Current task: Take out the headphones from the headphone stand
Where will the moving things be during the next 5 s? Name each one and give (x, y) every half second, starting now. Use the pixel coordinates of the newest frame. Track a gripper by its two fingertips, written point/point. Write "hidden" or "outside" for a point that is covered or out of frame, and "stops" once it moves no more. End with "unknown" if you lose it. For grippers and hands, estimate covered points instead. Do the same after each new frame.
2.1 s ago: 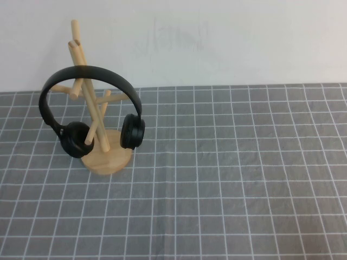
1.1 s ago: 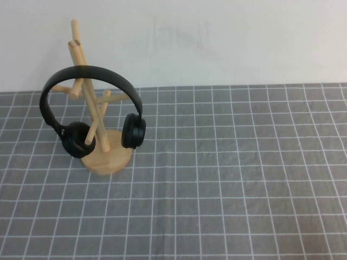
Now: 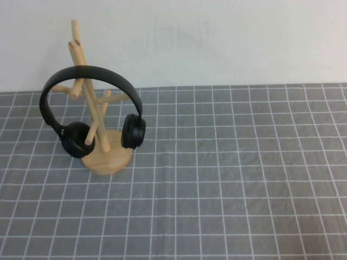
black headphones: (92, 112) (92, 112) (92, 112) (92, 112) (92, 112) (93, 121) (91, 121) (94, 97) (161, 118) (248, 153) (258, 172)
robot's left gripper: outside outside outside outside (36, 84)/(60, 99) (56, 77)/(73, 92) (61, 80)/(63, 83) (14, 28)/(18, 30) (124, 93)/(127, 95) (205, 111)/(207, 113) (220, 141)/(222, 143)

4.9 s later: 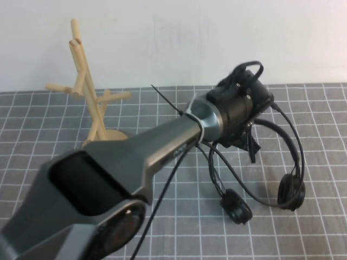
black headphones: (257, 171) (264, 177) (267, 186) (270, 194) stops
robot's left gripper: (218, 137)/(220, 138) (223, 149)/(225, 150) (225, 169)/(227, 171) (221, 159)/(236, 169) (236, 49)/(254, 59) outside outside outside (12, 184)/(16, 186) outside outside

